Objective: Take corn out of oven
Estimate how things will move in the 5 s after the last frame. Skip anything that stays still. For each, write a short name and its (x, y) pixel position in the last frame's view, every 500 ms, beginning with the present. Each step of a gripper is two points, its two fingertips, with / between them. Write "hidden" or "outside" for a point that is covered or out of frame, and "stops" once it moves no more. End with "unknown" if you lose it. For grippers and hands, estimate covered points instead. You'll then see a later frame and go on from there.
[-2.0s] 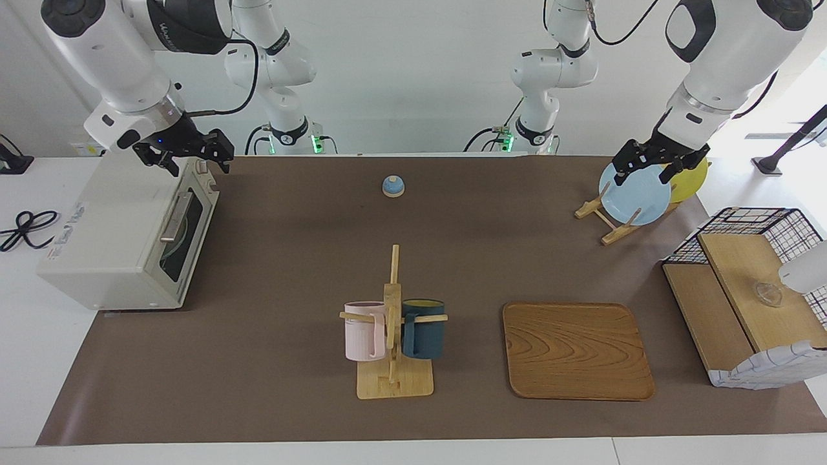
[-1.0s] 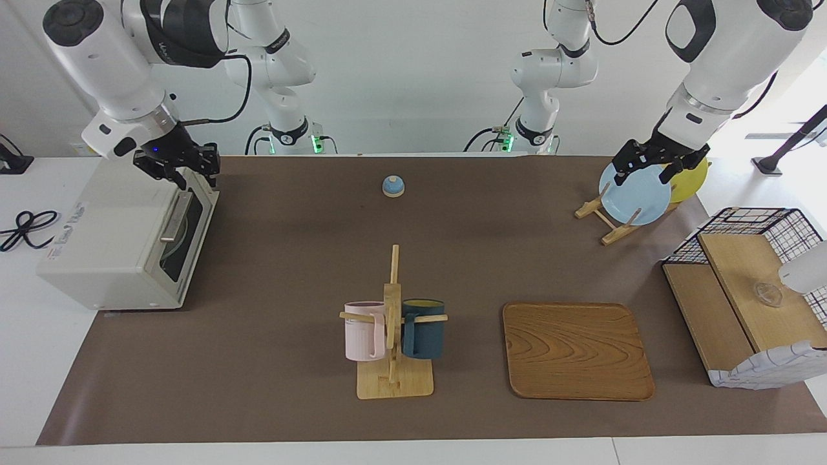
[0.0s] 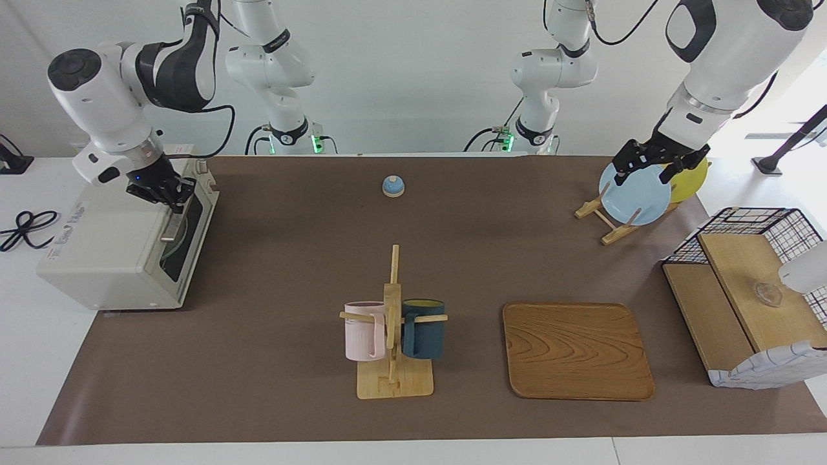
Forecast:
toaster oven door: (182, 234) (182, 234) (183, 234) (189, 233) (199, 234) (213, 241) (221, 247) (224, 250) stops
pale green plate: hidden hidden hidden (155, 236) (160, 236) (168, 236) (175, 236) (180, 236) (185, 236) stops
yellow corn cob: hidden hidden hidden (153, 234) (157, 234) (166, 235) (172, 235) (176, 236) stops
robot's right gripper: (178, 210)/(178, 210) (177, 213)/(177, 213) (178, 214)/(178, 214) (195, 216)/(196, 216) (215, 224)/(215, 224) (246, 249)/(246, 249) (254, 257)/(254, 257) (263, 264)/(263, 264) (264, 254)/(265, 254) (215, 233)/(215, 233) (215, 236)/(226, 236)

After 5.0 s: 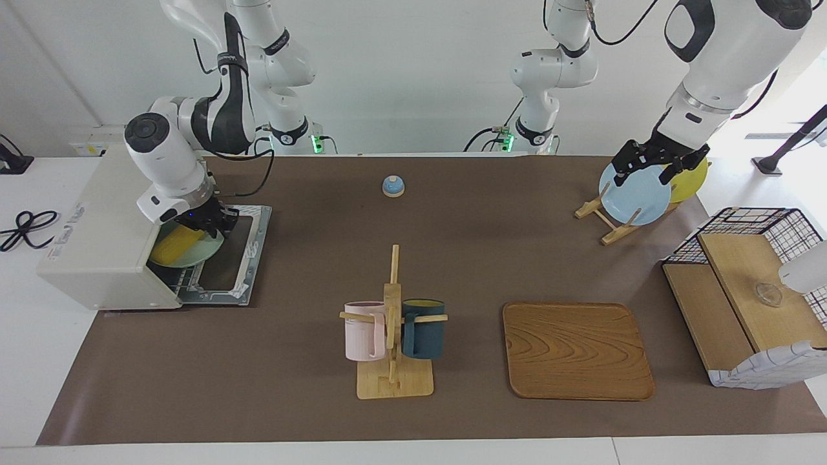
pale green plate: (186, 239) (186, 239) (187, 238) (187, 238) (226, 235) (313, 226) (381, 241) (392, 248) stops
yellow corn cob: (181, 239) (181, 239) (182, 238) (183, 238) (220, 234) (307, 223) (376, 238) (386, 246) stops
robot's left gripper: (621, 183)/(663, 181) (620, 183)/(662, 181) (620, 183)/(662, 181) (621, 184)/(663, 182) (621, 184)/(663, 182) (621, 186)/(663, 183) (621, 188)/(663, 186) (621, 190)/(663, 188) (620, 192)/(663, 190) (595, 197)/(638, 198) (495, 214)/(535, 217)
robot's right gripper: (215, 236)/(225, 236) (215, 235)/(228, 235) (221, 238)/(232, 238) (222, 232)/(225, 232) (264, 223)/(265, 223) (348, 222)/(349, 222) (419, 242)/(420, 242) (426, 248)/(427, 249) (426, 244)/(440, 245) (339, 206)/(340, 206) (306, 222)/(307, 222)

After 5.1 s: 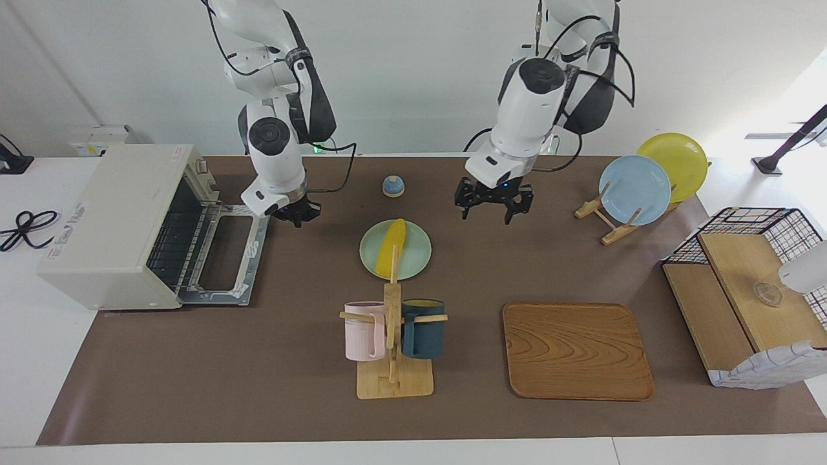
toaster oven door: (227, 254) (227, 254) (227, 254) (227, 253) (216, 246) (194, 234) (182, 234) stops
yellow corn cob: (392, 248) (392, 248) (392, 248) (392, 248) (394, 250) (407, 255) (487, 277) (567, 333) (580, 353) stops
robot's left gripper: (467, 219)/(506, 223) (395, 232)/(430, 239) (380, 242)/(413, 251) (376, 241)/(408, 250) (382, 246)/(403, 252) (395, 249)/(415, 252) (479, 272)/(501, 273) (554, 331)/(575, 330) (565, 352)/(586, 351) (560, 349)/(591, 349) (597, 313)/(636, 311)
robot's right gripper: (298, 225)/(298, 225) (283, 234)/(283, 234) (278, 234)/(278, 234) (269, 234)/(269, 234) (257, 223)/(258, 223) (209, 206)/(210, 206) (177, 201)/(177, 201) (180, 183)/(181, 183) (196, 177)/(230, 176) (191, 171)/(234, 170) (194, 176)/(239, 174)

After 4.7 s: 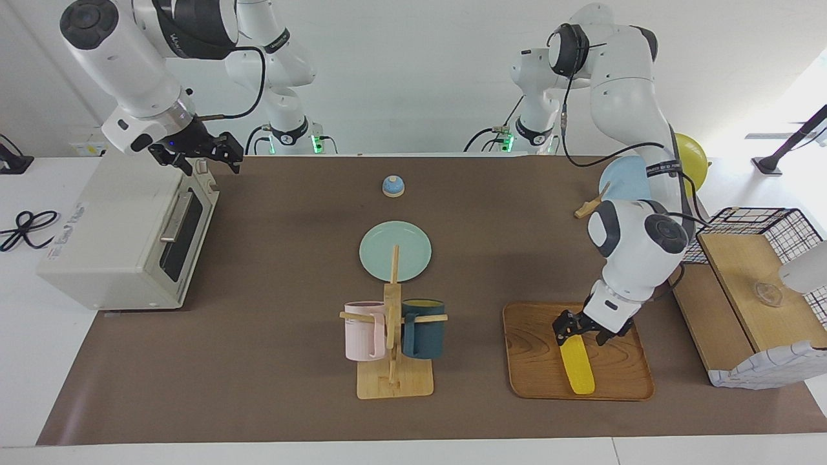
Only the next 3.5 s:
robot's left gripper: (564, 343)/(601, 342) (617, 283)/(657, 280) (629, 202)/(672, 200) (641, 178)/(681, 174) stops

